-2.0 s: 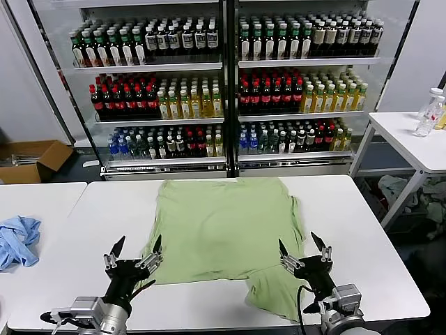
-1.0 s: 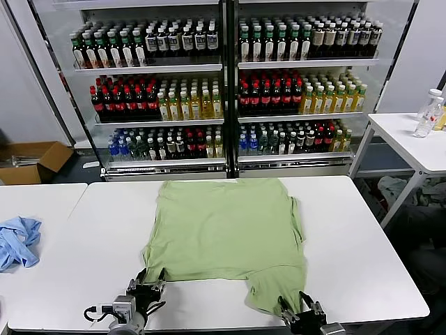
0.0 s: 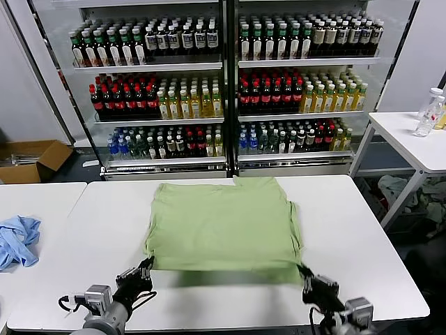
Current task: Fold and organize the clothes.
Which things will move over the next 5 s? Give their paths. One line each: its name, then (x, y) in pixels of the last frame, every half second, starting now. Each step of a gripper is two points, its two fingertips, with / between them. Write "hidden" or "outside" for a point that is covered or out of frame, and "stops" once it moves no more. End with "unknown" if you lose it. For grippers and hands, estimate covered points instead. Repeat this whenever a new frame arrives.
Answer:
light green shirt: (225, 230) (224, 217) (223, 216) (223, 217) (223, 217) (223, 223) (224, 234) (226, 248) (227, 258) stops
robot's left gripper: (152, 256)/(153, 256) (155, 236)/(156, 237) (159, 229)/(164, 230) (145, 234)/(166, 235) (148, 240)/(165, 241) (158, 248)/(160, 248) (151, 268)/(153, 268) (133, 290)/(144, 291) (114, 256)/(143, 259) (129, 231)/(155, 232) (144, 219)/(164, 220)
robot's right gripper: (300, 249)/(298, 249) (291, 222)/(289, 222) (289, 218)/(281, 221) (300, 227)/(278, 232) (294, 235)/(279, 238) (289, 243)/(287, 244) (302, 259)/(300, 259) (315, 264)/(304, 267) (306, 223)/(281, 228) (285, 199)/(263, 202) (274, 198)/(256, 200)

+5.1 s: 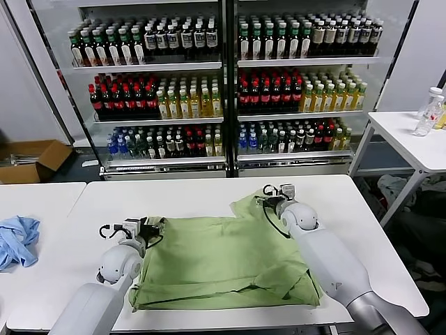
light green shirt: (227, 258) (227, 258) (228, 261) (229, 261) (229, 271) (229, 275) (229, 276) (227, 275) (212, 272) (154, 260) (137, 254)
robot's left gripper: (147, 220)/(163, 221) (158, 231)/(160, 231) (155, 227)/(156, 227) (154, 225)/(155, 225) (154, 247)/(156, 247) (144, 252)/(156, 253) (133, 269)/(162, 269) (145, 276)/(159, 276) (143, 273)/(145, 273) (69, 244)/(71, 244) (99, 218)/(101, 218)
robot's right gripper: (273, 199)/(257, 201) (262, 205)/(259, 206) (259, 198)/(258, 198) (275, 200)/(274, 200) (293, 229)/(291, 229) (302, 242)/(288, 244) (313, 245)/(286, 250) (312, 244)/(285, 250) (313, 240)/(287, 246) (312, 234)/(285, 240) (307, 231)/(281, 238)

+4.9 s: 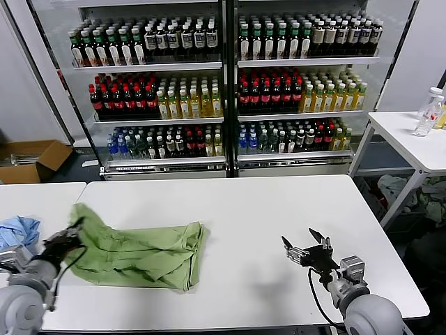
light green shirt: (133, 254) (154, 255) (164, 256) (165, 256) (167, 256) (167, 256) (124, 249) (132, 246) (154, 243) (180, 244) (182, 244)
robot's left gripper: (80, 220)/(81, 220) (163, 224)/(164, 223) (179, 231)/(193, 231) (127, 240)/(154, 239) (130, 253)/(149, 250) (143, 249)/(146, 248) (114, 236)/(115, 235) (41, 206)/(43, 206) (145, 235)/(147, 235) (209, 225)/(219, 229) (168, 224)/(195, 227)
robot's right gripper: (309, 231)/(282, 238) (306, 228)/(279, 236) (306, 227)/(280, 234) (306, 226)/(280, 234) (307, 223)/(281, 231) (305, 224)/(279, 231) (303, 221)/(277, 229) (297, 215)/(271, 224) (304, 209)/(277, 218) (302, 208)/(275, 216) (263, 225)/(238, 231)

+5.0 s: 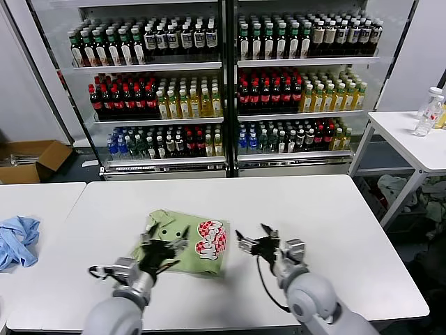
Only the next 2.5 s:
light green shirt: (182, 244) (183, 244) (196, 237) (213, 229) (224, 228) (224, 228)
robot's left gripper: (168, 224)/(195, 227) (122, 228)/(152, 226) (114, 230)/(144, 228) (119, 227)/(149, 225) (128, 222)/(158, 222) (133, 218)/(164, 220)
robot's right gripper: (263, 225)/(238, 231) (232, 236)/(208, 240) (221, 234)/(209, 235) (241, 218)/(239, 218) (275, 201)/(262, 205) (306, 200)/(277, 207)

